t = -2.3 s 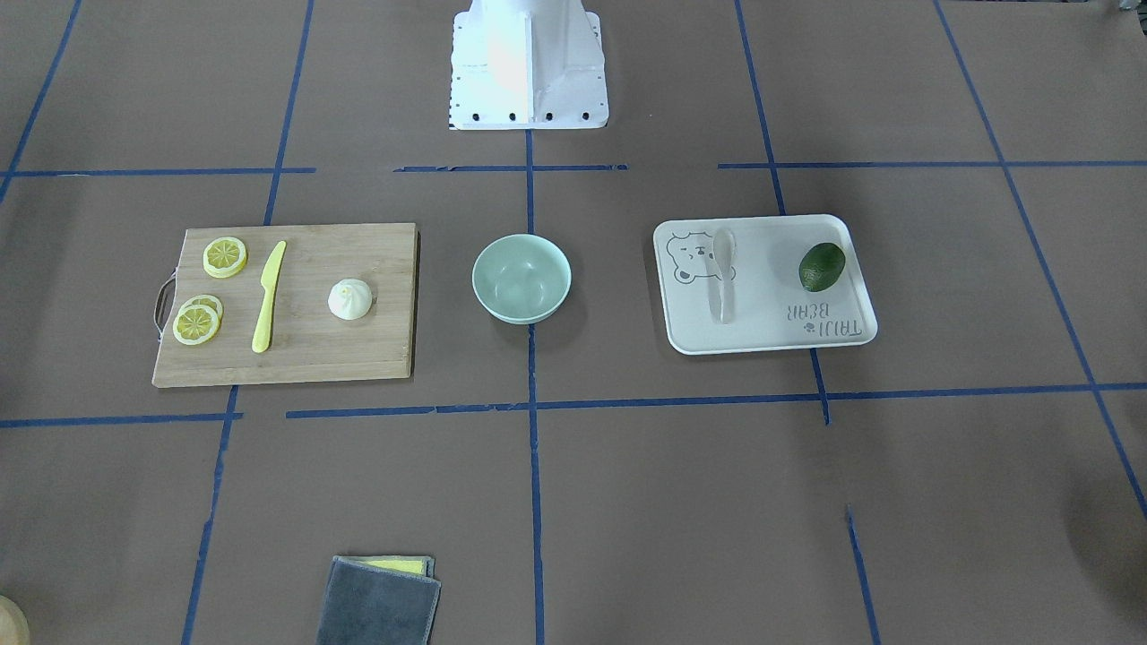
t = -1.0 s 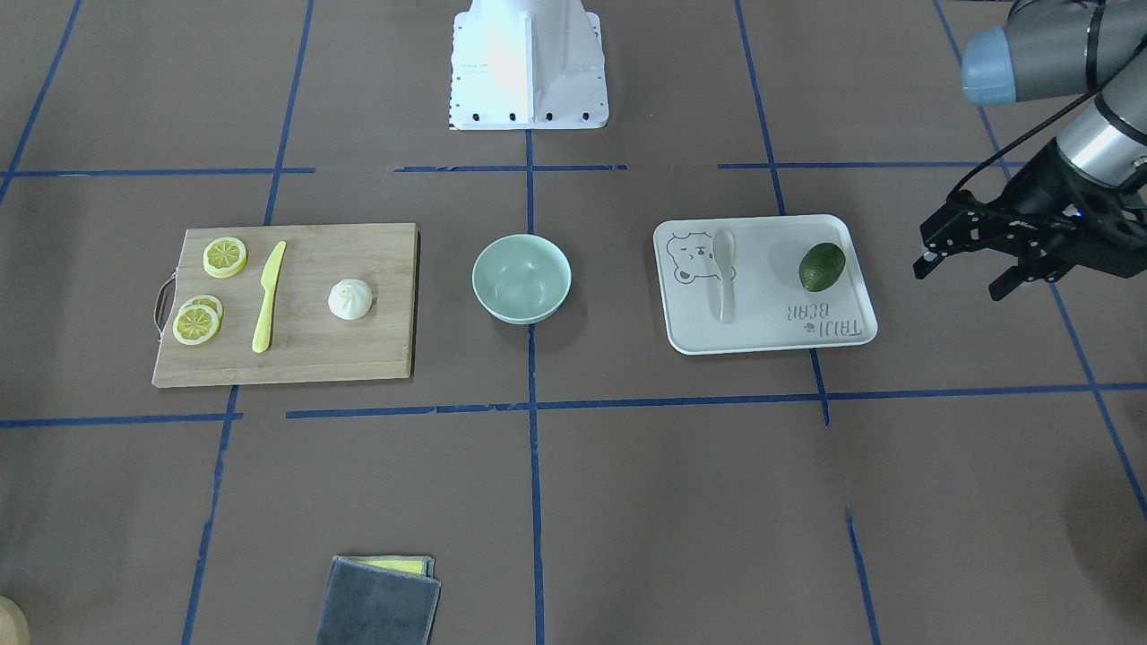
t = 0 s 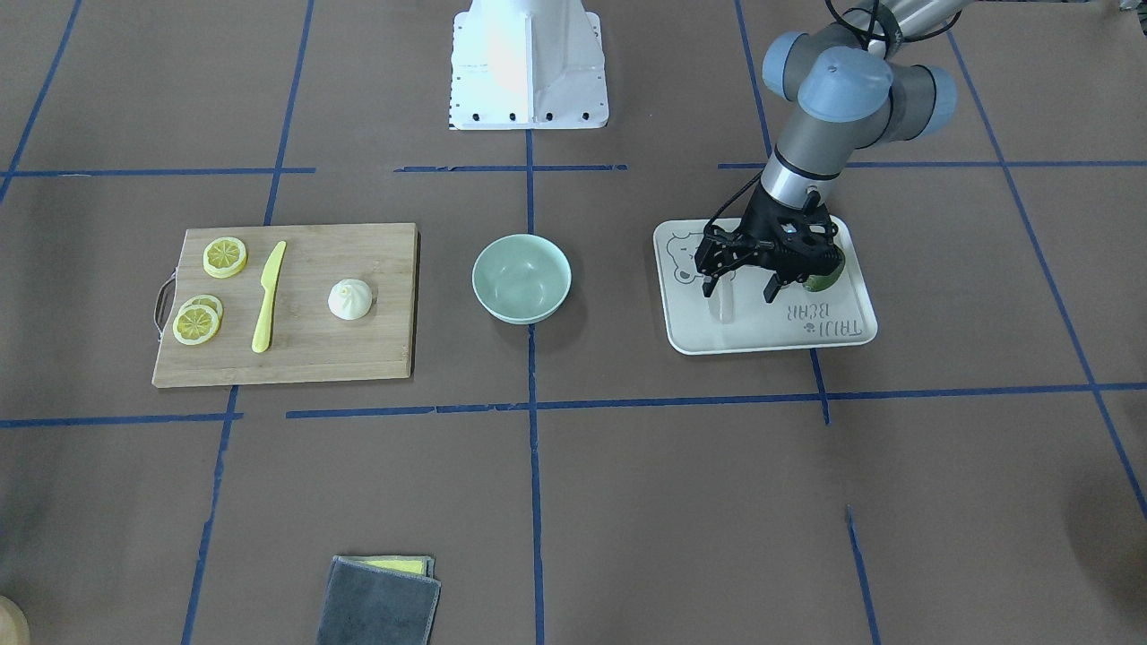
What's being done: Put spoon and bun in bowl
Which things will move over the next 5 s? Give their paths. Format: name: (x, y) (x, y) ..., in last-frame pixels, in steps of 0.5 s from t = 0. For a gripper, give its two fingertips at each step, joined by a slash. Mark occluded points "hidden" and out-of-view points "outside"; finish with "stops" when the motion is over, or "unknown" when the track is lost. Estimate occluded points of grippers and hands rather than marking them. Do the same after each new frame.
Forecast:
white spoon: (724, 272) (724, 272) (724, 272) (724, 272) (724, 272) (724, 272) (725, 261) (707, 252) (659, 247) (620, 241) (591, 243)
robot's left gripper: (766, 300)/(708, 294) (751, 303)/(700, 299) (748, 304)/(705, 302) (744, 302)/(705, 300) (740, 298)/(708, 296) (734, 296)/(712, 295) (732, 285)/(721, 284) (719, 267)/(707, 266) (667, 264)/(656, 263) (626, 266)/(616, 266) (603, 264)/(592, 264)
robot's right gripper: outside outside outside outside (23, 292)/outside (98, 295)/(23, 302) (211, 301)/(136, 305) (346, 292)/(276, 295) (381, 298)/(316, 299) (379, 304)/(316, 303) (385, 298)/(324, 297)

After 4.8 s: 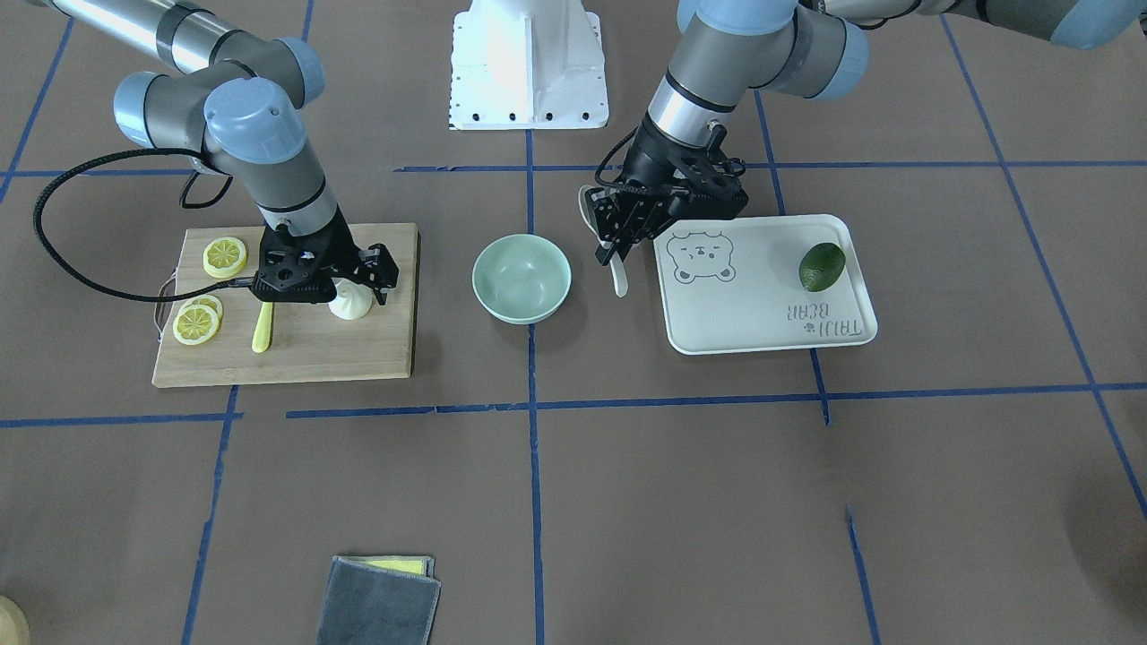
white spoon: (602, 238) (572, 250) (541, 261) (530, 276) (530, 291) (525, 301) stops
white bun: (349, 299) (349, 299) (349, 299) (348, 297) (354, 294) (391, 283) (455, 267) (493, 268) (518, 267) (511, 261) (511, 260)
robot's left gripper: (612, 263)/(601, 263) (586, 271)/(575, 272) (551, 285)/(541, 286) (539, 302)/(529, 303) (547, 303)/(521, 305) (596, 289)/(537, 284) (696, 318)/(628, 311) (862, 345)/(779, 337) (1035, 334)/(940, 326) outside/(1065, 301) outside/(1124, 303)
robot's right gripper: (383, 301)/(320, 300) (374, 300)/(341, 300) (364, 300)/(354, 299) (358, 294)/(348, 294) (359, 292)/(351, 292) (397, 283)/(389, 284) (471, 256)/(464, 257) (519, 261)/(512, 262) (531, 266)/(518, 268) (560, 252)/(497, 264) (562, 250)/(498, 262)

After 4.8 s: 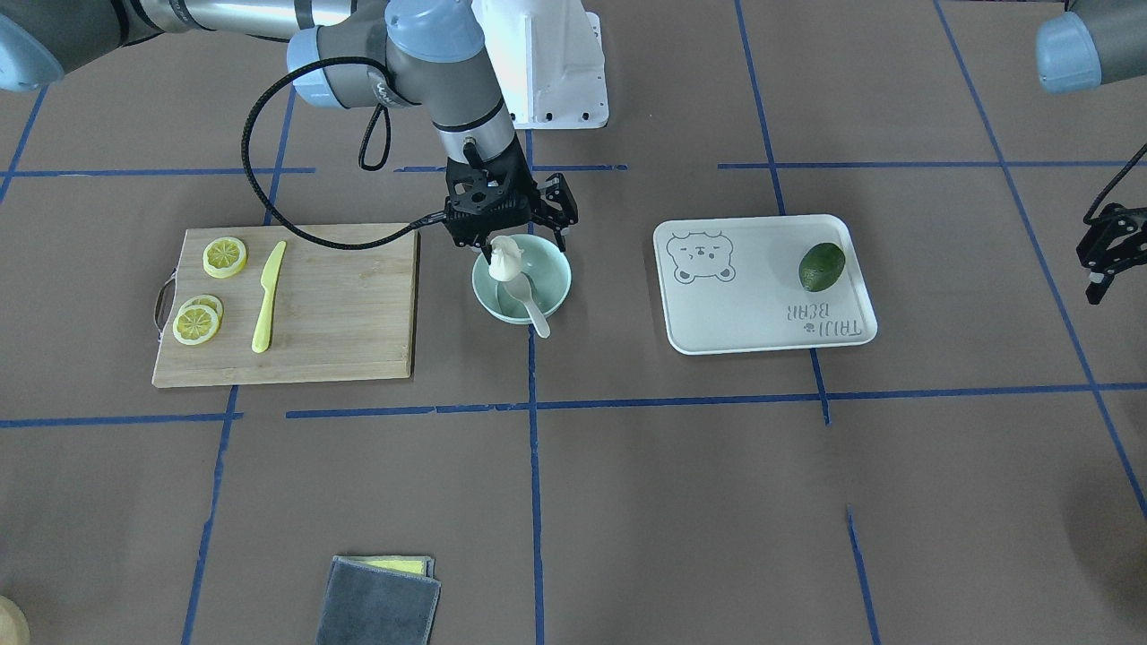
white bun: (507, 258) (516, 263) (525, 267) stops
robot's left gripper: outside/(1099, 301) outside outside outside outside outside stops
robot's right gripper: (562, 250)/(497, 262) (563, 249)/(498, 262) (549, 257)/(482, 268) (429, 263)/(354, 274) (217, 289)/(128, 305) outside outside outside outside outside outside

